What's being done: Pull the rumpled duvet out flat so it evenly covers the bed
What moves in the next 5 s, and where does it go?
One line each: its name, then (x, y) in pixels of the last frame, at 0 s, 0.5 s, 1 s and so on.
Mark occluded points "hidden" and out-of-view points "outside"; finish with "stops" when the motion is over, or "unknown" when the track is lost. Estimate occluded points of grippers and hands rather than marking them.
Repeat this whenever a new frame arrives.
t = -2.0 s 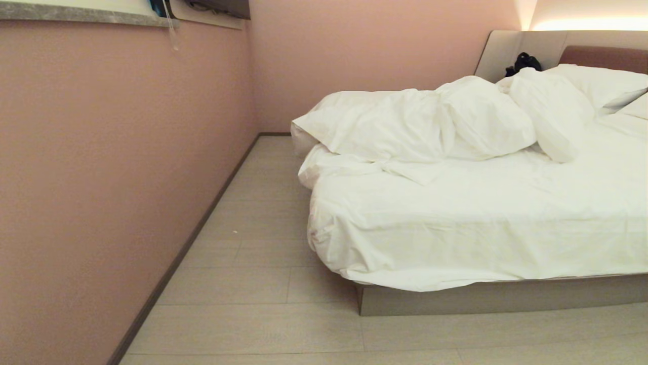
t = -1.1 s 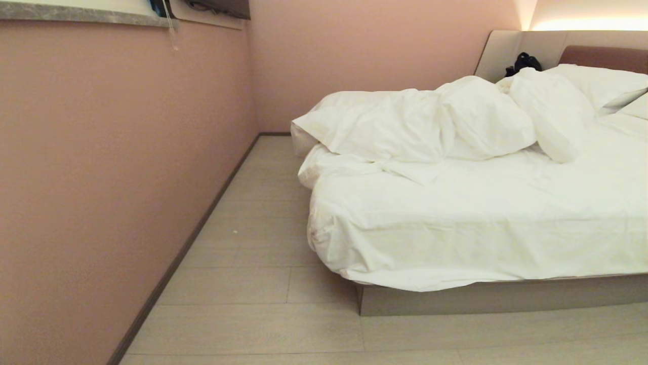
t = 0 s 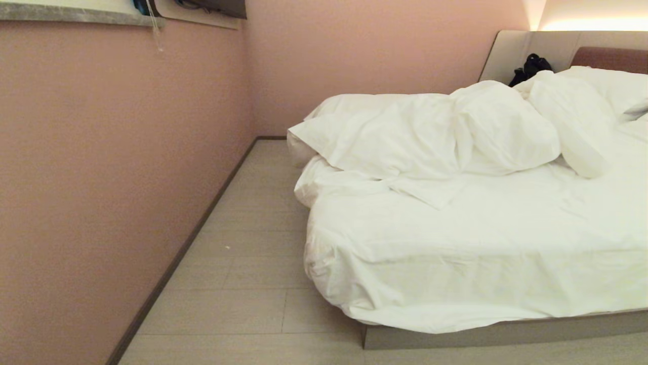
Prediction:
white duvet: (462, 136) (475, 146) (482, 153) (484, 155) (473, 155) (452, 155) (431, 154) (406, 154) (379, 153) (358, 153) (358, 153)

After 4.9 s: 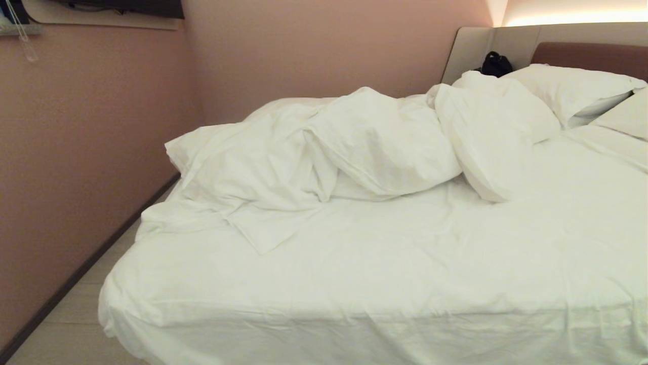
robot's left gripper: outside outside outside outside (94, 172) (159, 160) (189, 175) (211, 178) (225, 188) (236, 207) (250, 223)

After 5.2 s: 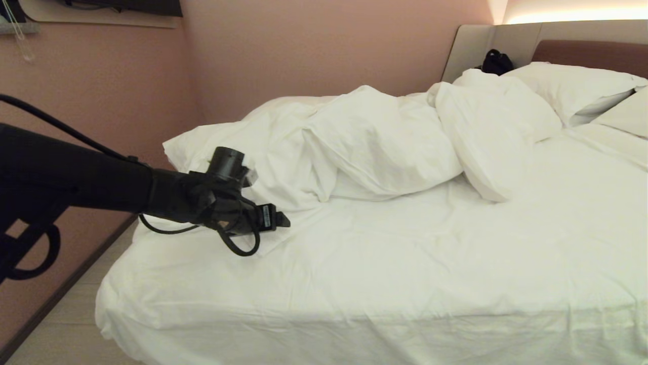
white duvet: (358, 153) (358, 153) (358, 153) (358, 153) (358, 153) (358, 153) (358, 153) (357, 152) (348, 150) (317, 146) (290, 147)
robot's left gripper: (263, 234) (269, 243) (268, 245) (267, 245) (267, 245) (263, 242) (258, 234) (225, 194) (140, 146) (36, 103) outside

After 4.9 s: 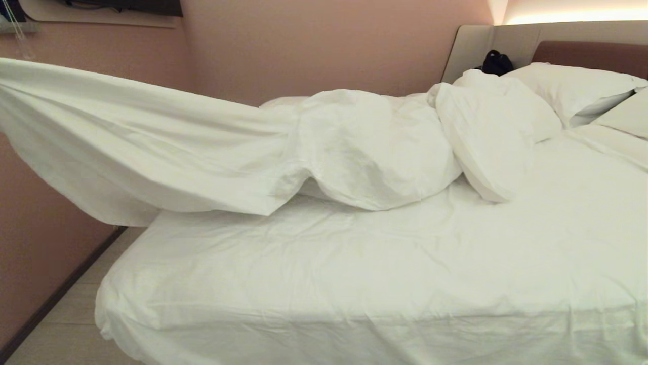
white duvet: (290, 143) (290, 159) (285, 157) (281, 151) (279, 149) (279, 150) (285, 163) (276, 221) (283, 219) stops
robot's left gripper: outside outside outside outside outside outside outside outside outside (49, 130) (161, 176)

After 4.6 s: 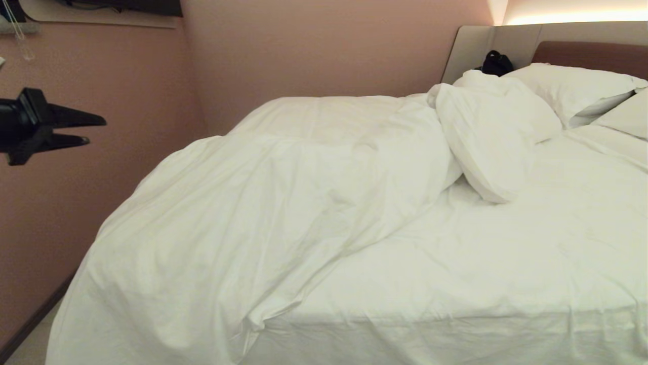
robot's left gripper: (77, 140) (179, 185) (214, 200) (233, 192) (240, 192) (234, 196) (182, 198) (185, 207) (174, 212) (171, 225) (176, 233)

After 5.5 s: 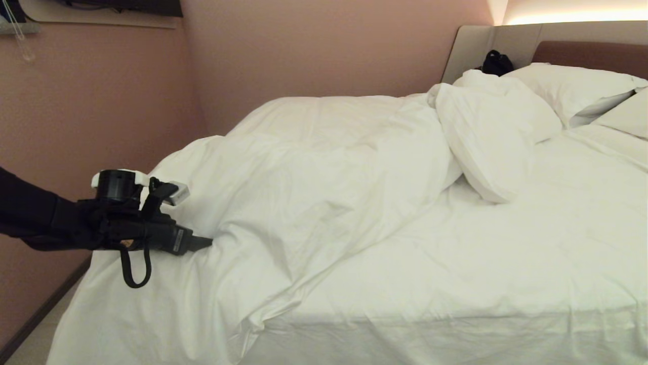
white duvet: (285, 220) (285, 220) (285, 220) (285, 219) (274, 219) (251, 218) (236, 216) (236, 219) (249, 229) (265, 226) (265, 226)
robot's left gripper: (184, 245) (193, 254) (193, 254) (180, 240) (114, 201) (56, 182) (25, 172) (6, 168) (8, 165) (6, 141) outside

